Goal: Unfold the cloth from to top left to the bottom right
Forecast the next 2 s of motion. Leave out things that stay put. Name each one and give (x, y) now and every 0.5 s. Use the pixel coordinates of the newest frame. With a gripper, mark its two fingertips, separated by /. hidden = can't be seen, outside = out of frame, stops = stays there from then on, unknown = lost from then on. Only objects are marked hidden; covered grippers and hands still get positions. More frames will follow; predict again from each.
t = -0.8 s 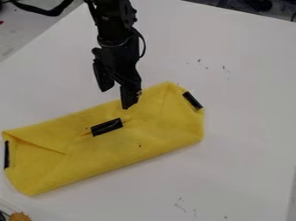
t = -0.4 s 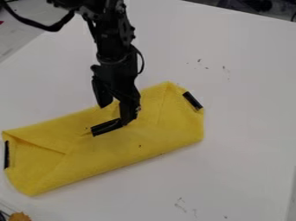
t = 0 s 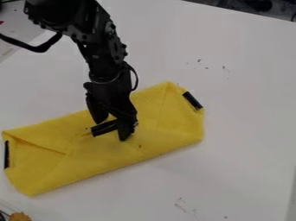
black robot gripper: (99, 123)/(123, 141) (102, 127)/(118, 138) (108, 135)/(114, 137) (117, 150)/(122, 153) (125, 164)/(130, 168)

